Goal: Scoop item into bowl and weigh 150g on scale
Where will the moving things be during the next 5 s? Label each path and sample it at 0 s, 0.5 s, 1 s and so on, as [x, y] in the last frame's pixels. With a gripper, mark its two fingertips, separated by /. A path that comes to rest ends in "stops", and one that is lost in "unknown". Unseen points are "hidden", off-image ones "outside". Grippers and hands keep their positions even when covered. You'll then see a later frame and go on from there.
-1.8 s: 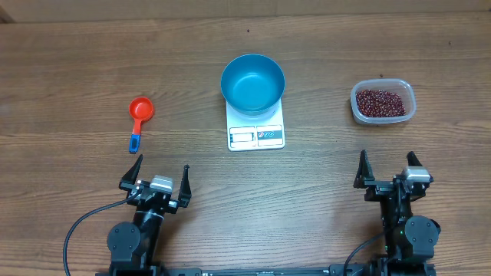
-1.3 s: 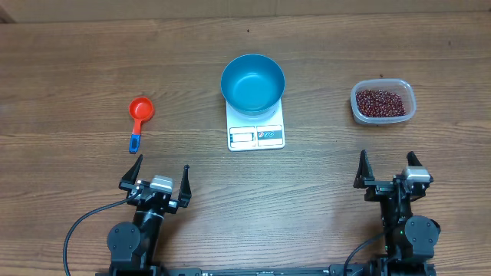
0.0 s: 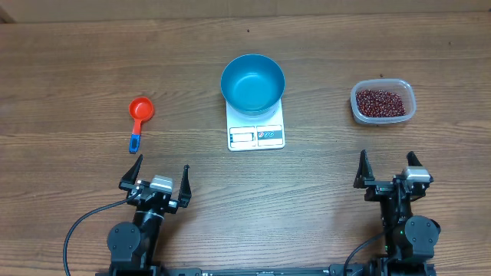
robot's left gripper: [143, 157]/[185, 167] [143, 157]/[185, 167] [143, 157]/[185, 167] [143, 157]/[185, 167] [143, 157]/[185, 167] [143, 157]/[185, 167] [142, 156]/[184, 166] [132, 146]/[178, 157] [133, 129]/[178, 142] [134, 101]/[175, 109] [124, 88]/[154, 91]

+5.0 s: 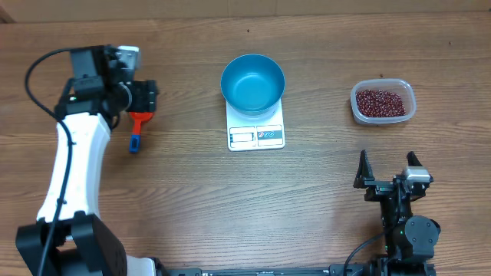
red scoop with blue handle tip: [139, 120] [139, 120] [140, 119] [138, 114] [130, 99] [155, 103] [200, 94] [226, 82] [239, 80] [259, 86] [255, 93]
robot's left gripper: [124, 88]/[154, 91] [118, 108]/[135, 108] [126, 108]/[133, 109] [132, 106]/[132, 106] [105, 86]/[105, 85] [138, 106]/[138, 105] [187, 93]/[187, 93] [213, 79]/[213, 79] [224, 83]/[224, 82] [243, 91]/[243, 90] [238, 99]/[238, 99]
robot's right gripper: [363, 153]/[407, 153] [363, 153]/[407, 153] [363, 153]/[407, 153] [363, 153]/[407, 153] [363, 153]/[407, 153] [364, 153]/[408, 154] [357, 154]/[399, 152] [335, 164]/[364, 155] [336, 127]/[362, 122] [295, 97]/[313, 98] [285, 91]/[298, 97]

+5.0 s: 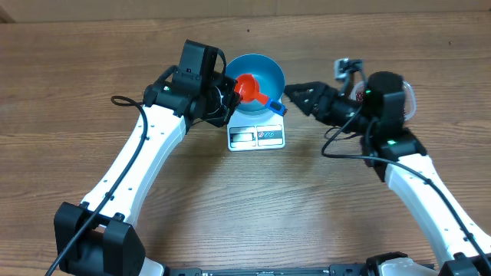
red scoop with blue handle tip: [255, 93] [255, 97] [255, 97] [255, 97] [255, 97] [255, 97] [262, 103] [310, 92] [355, 84] [377, 91] [399, 98]
robot's left gripper: [238, 99]/[238, 99] [237, 103]/[237, 103] [237, 103]/[237, 103] [237, 103]/[237, 103] [237, 103]/[237, 103] [236, 106]/[238, 99] [236, 85]/[243, 78] [226, 57]/[250, 54] [219, 57]/[255, 59] [223, 50]/[259, 60] [257, 78]/[285, 89]
robot's right gripper: [285, 91]/[298, 97] [267, 102]/[274, 105] [268, 102]/[273, 105] [268, 103]/[272, 106] [268, 104]/[271, 106] [269, 105]/[269, 105] [273, 108]/[273, 108] [308, 103]/[308, 103] [389, 91]/[389, 91] [419, 102]/[419, 102] [419, 105]/[419, 105]

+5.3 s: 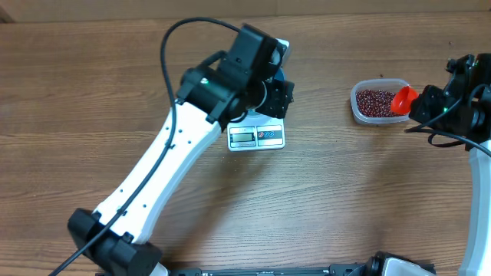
robot's left gripper: [265, 91]/[292, 99] [275, 118]/[298, 124] [277, 118]/[291, 122] [282, 122]/[282, 122] [274, 123]/[274, 123] [268, 131]/[268, 131] [262, 131]/[262, 131] stops

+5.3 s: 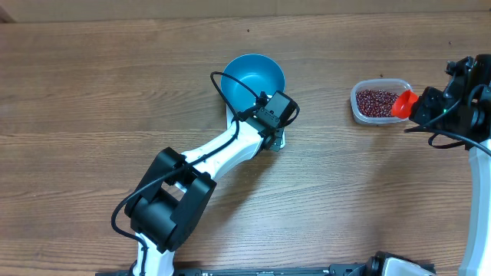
red scoop with blue handle tip: [412, 107] [413, 107] [415, 108] [416, 106] [416, 105] [416, 104] [416, 104] [416, 103] [412, 100] [411, 89] [408, 89]
robot's left gripper: [261, 134]/[262, 134] [261, 133]/[261, 133] [261, 134]/[261, 134] [258, 100]/[258, 100] [216, 92]/[216, 92] [214, 108]/[218, 111] [201, 92]/[233, 115] [201, 96]/[232, 118] stops
robot's right gripper: [416, 111]/[416, 111] [416, 111]/[416, 111] [418, 112]/[418, 112] [419, 110]/[419, 110] [419, 109]/[419, 109] [420, 108]/[420, 108] [419, 108]/[419, 108] [420, 108]/[420, 108] [415, 107]/[415, 107] [419, 80]/[419, 80] [413, 94]/[413, 94]

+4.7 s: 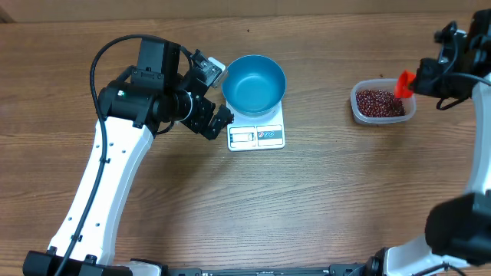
red scoop with blue handle tip: [412, 84] [406, 93] [398, 101] [390, 104] [391, 104] [394, 100] [373, 93] [336, 85] [297, 79] [268, 81] [268, 71]
robot's right gripper: [417, 87]/[417, 87] [412, 96]/[412, 96] [399, 102]/[399, 102] [391, 106]/[391, 106] [402, 105]/[402, 105] [416, 104]/[416, 104] [413, 92]/[413, 92] [369, 84]/[369, 84] [313, 78]/[313, 78] [281, 77]/[281, 77] [273, 74]/[273, 74]

